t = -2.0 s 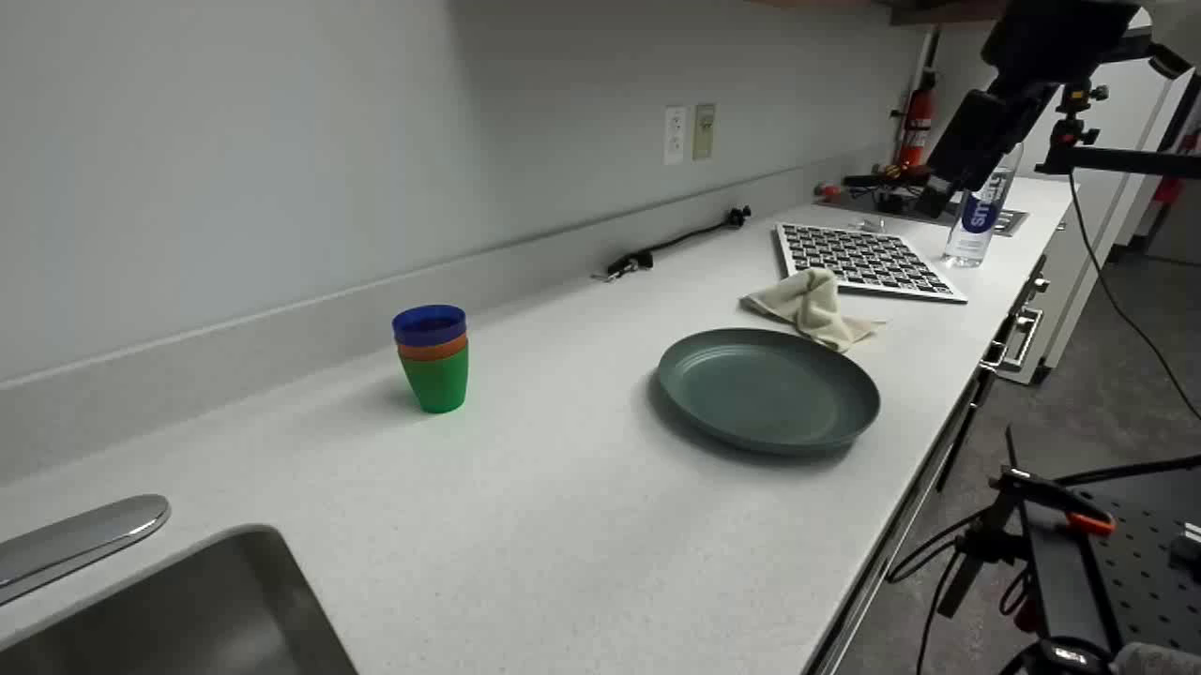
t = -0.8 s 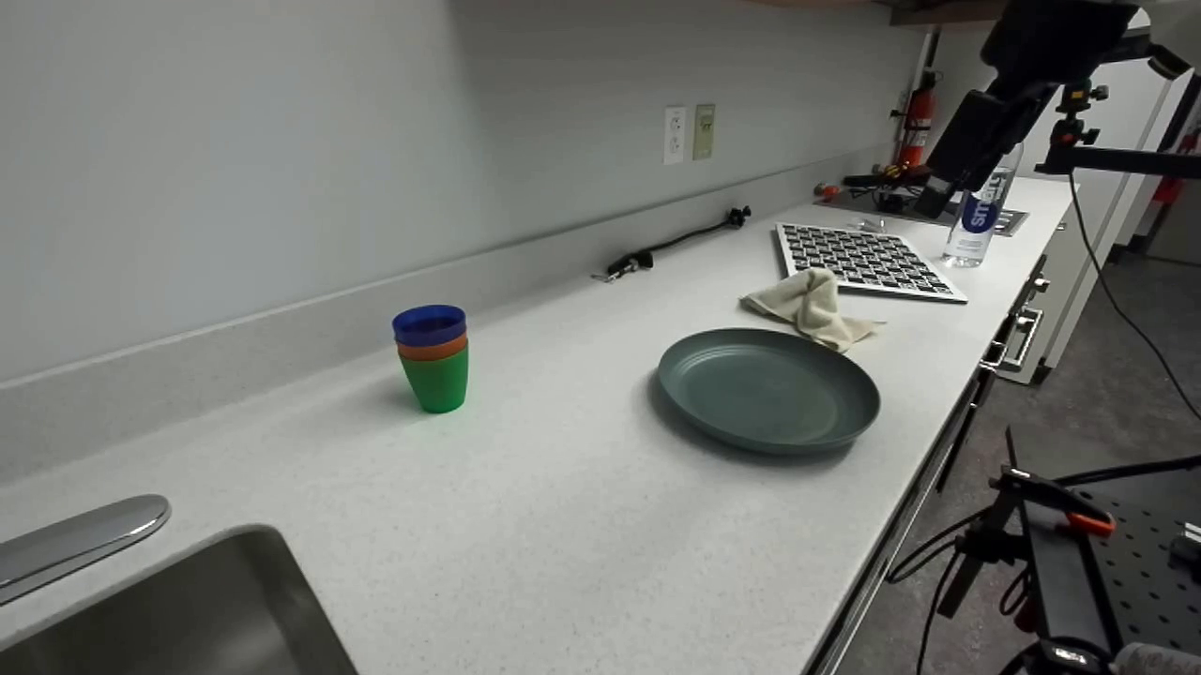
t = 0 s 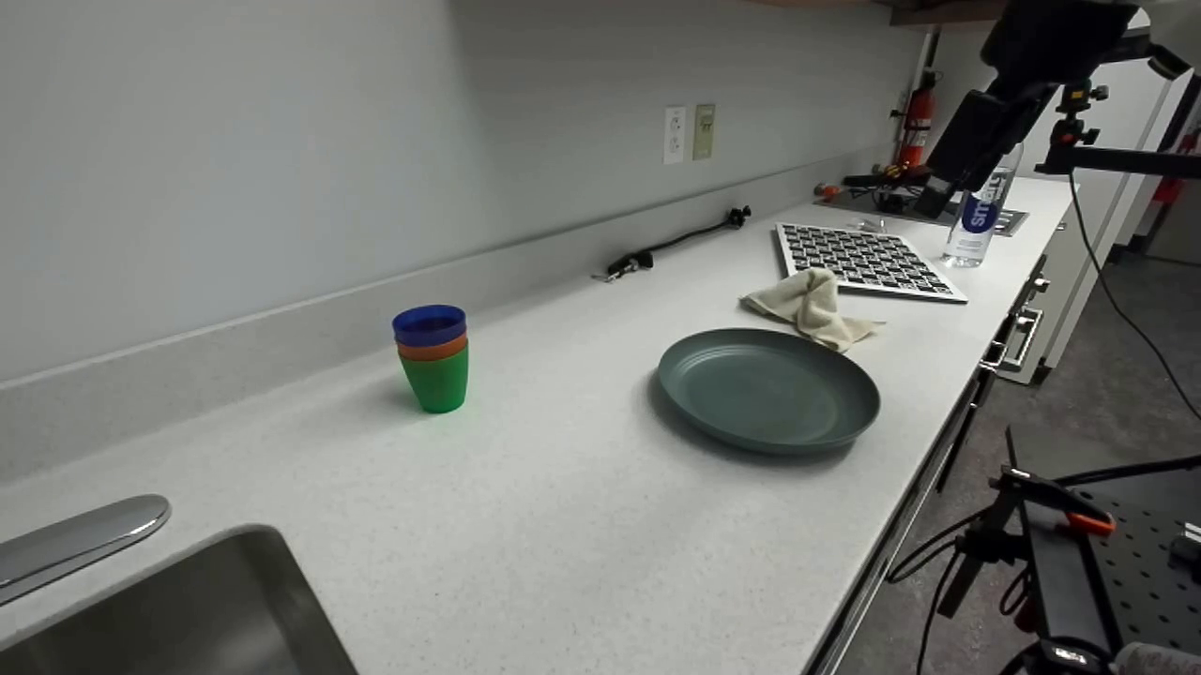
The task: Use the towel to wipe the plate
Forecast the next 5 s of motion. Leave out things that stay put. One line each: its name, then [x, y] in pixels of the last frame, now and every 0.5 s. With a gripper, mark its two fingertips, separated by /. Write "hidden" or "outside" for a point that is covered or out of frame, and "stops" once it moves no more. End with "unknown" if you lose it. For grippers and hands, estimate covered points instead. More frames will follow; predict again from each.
beige towel: [811, 308] [811, 308] [811, 308] [811, 308] [811, 308] [811, 308] [811, 308] [811, 308] [809, 307] [792, 297] [738, 254]
gripper: [966, 186]/[927, 211] [965, 191]/[925, 216] [970, 199]/[925, 222] [963, 201]/[915, 221] [963, 218]/[917, 238] [919, 242]/[874, 259] [867, 248]/[826, 265] [845, 277]/[806, 294] [827, 304]/[803, 316] [807, 299]/[804, 301] [753, 240]/[750, 242]

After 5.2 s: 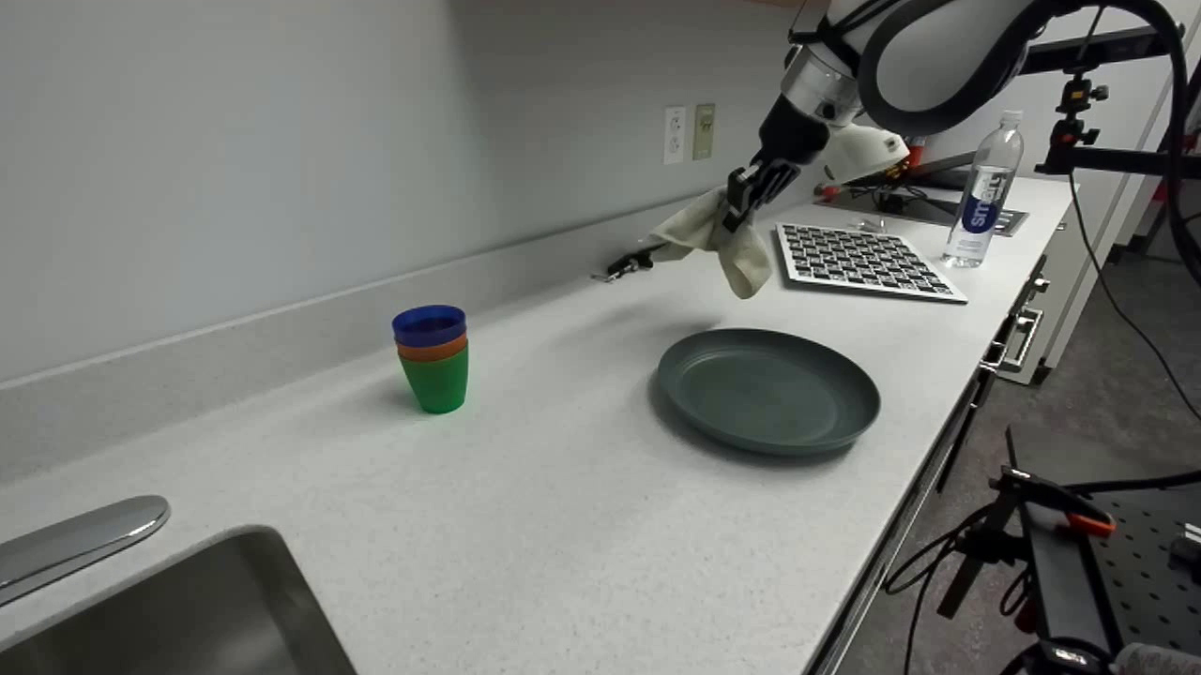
beige towel: [717, 236] [727, 277] [748, 301] [769, 324] [768, 352] [739, 365] [755, 371] [795, 375] [779, 353] [753, 356] [731, 372]
gripper: [731, 226]/[729, 227] [743, 265]/[740, 266] [792, 308]/[789, 309] [793, 307]/[790, 308] [782, 346]/[779, 347] [734, 356]/[732, 358] [747, 379]/[745, 380] [834, 371]/[833, 373] [812, 340]/[810, 342] [766, 346]/[764, 348] [726, 368]/[723, 370]

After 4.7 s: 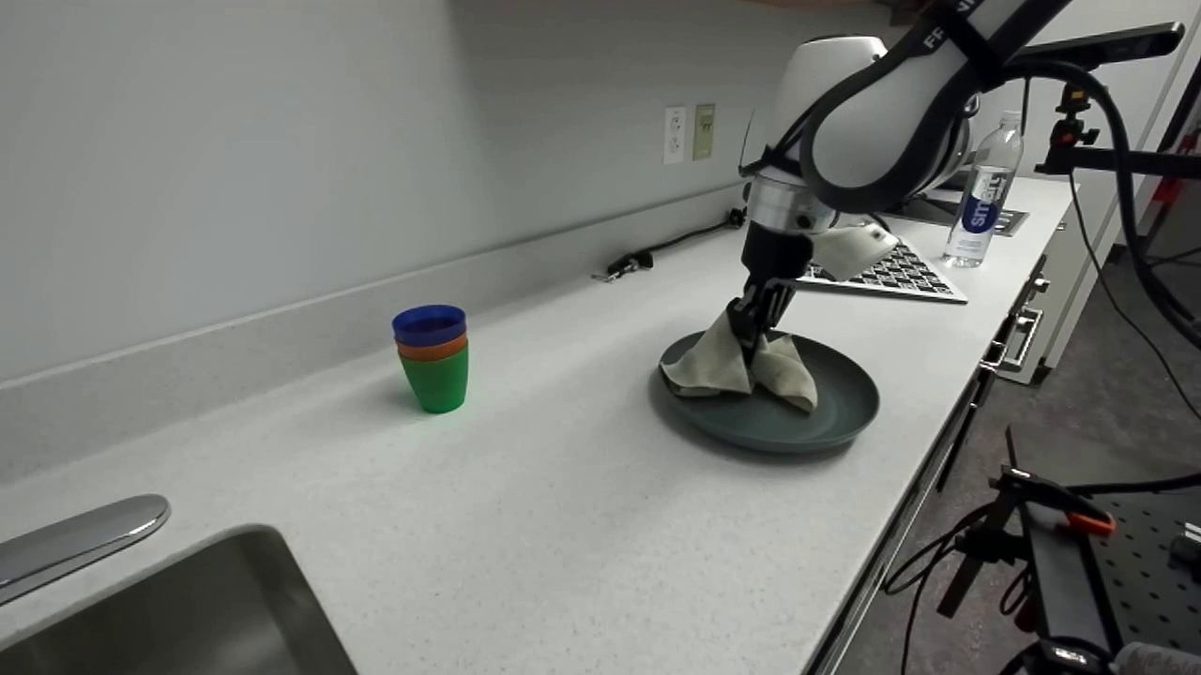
beige towel: [739, 362] [728, 379] [783, 381] [804, 360] [758, 342] [729, 352] [735, 375] [793, 379] [792, 362] [752, 354] [726, 373]
gripper: [749, 357]/[746, 359] [723, 372]/[721, 374] [805, 377]/[803, 379] [835, 351]/[833, 353] [774, 325]/[772, 327] [738, 341]/[735, 343] [727, 371]/[724, 372] [816, 370]/[814, 372] [819, 343]/[817, 345] [766, 324]/[763, 325] [723, 361]/[719, 362]

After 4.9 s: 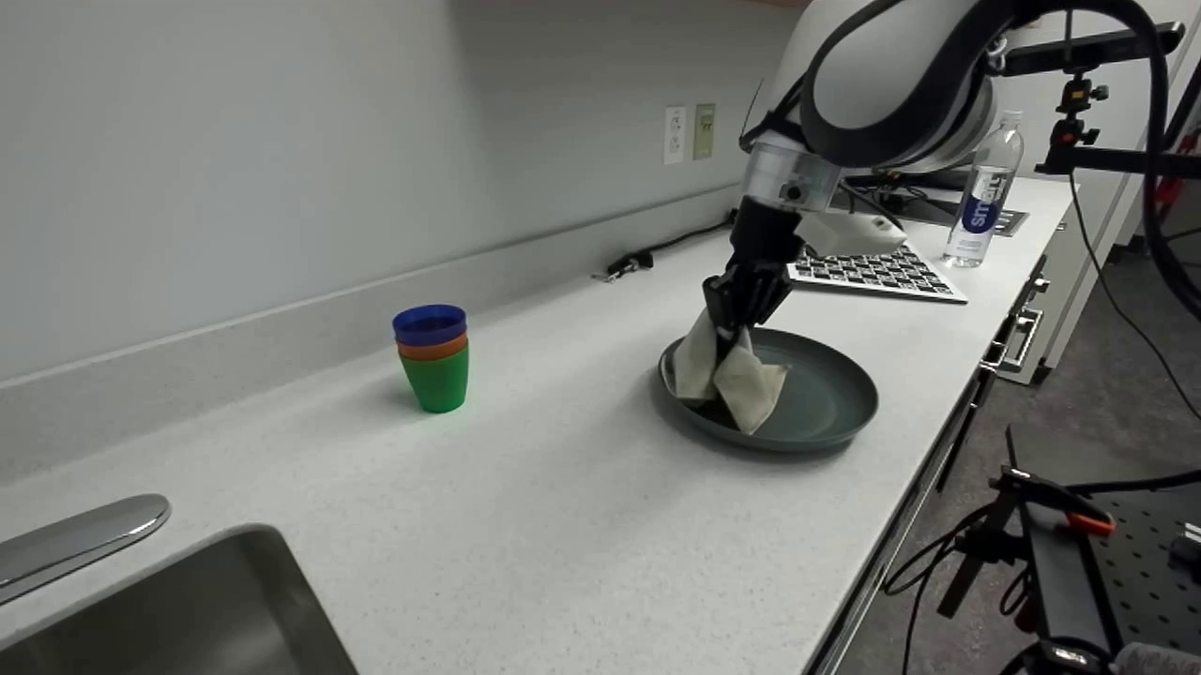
beige towel: [724, 371] [741, 386] [794, 381] [770, 364] [740, 356] [673, 338] [607, 334] [584, 385] [570, 416] stops
gripper: [727, 354]/[724, 355] [751, 377]/[747, 377] [819, 368]/[816, 369] [795, 333]/[792, 335] [753, 337]/[750, 339] [692, 317]/[688, 318] [607, 284]/[603, 284] [595, 321]/[577, 323] [645, 315]/[610, 326] [717, 272]/[692, 291] [756, 204]/[735, 225]

